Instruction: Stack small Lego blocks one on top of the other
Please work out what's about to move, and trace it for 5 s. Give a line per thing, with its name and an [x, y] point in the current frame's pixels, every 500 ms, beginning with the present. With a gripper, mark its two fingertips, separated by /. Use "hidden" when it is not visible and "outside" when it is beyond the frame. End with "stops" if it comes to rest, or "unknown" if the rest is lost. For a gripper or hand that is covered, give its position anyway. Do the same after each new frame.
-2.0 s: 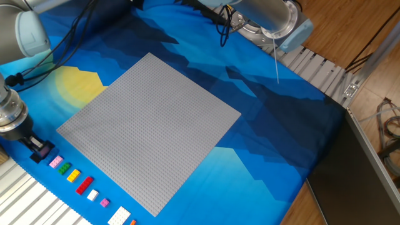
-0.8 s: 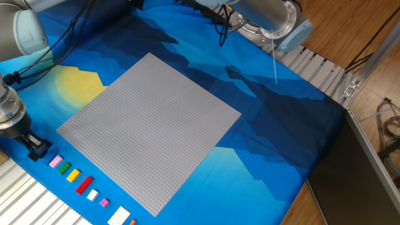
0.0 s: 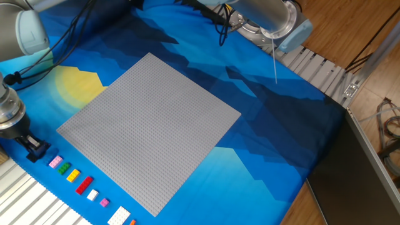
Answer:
black Lego plate: [39, 151] [38, 151] [39, 148] [40, 145] [44, 145] [47, 146] [52, 147] [55, 148] [56, 147] [59, 147] [62, 147]
gripper: [39, 156]/[32, 151] [38, 156]/[30, 151] [38, 153]/[32, 148] [40, 148]/[34, 143] [42, 147]/[38, 143] [48, 150]/[45, 146] [52, 151]/[49, 147] [54, 150]/[51, 147] [54, 151]/[51, 148] [55, 151]/[52, 148] [60, 149]/[57, 147]

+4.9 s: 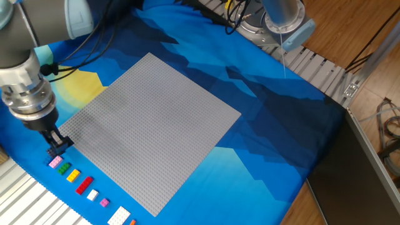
black Lego plate: [61, 147] [67, 143] [72, 140] [76, 139] [83, 135] [90, 130] [94, 128] [94, 128] stops
gripper: [58, 150]/[56, 147] [66, 145]/[64, 143] [71, 142]/[69, 140] [75, 143]/[73, 140] [84, 136]/[82, 134] [91, 131]/[89, 129] [93, 130]/[91, 129] [93, 131]/[92, 130] stops

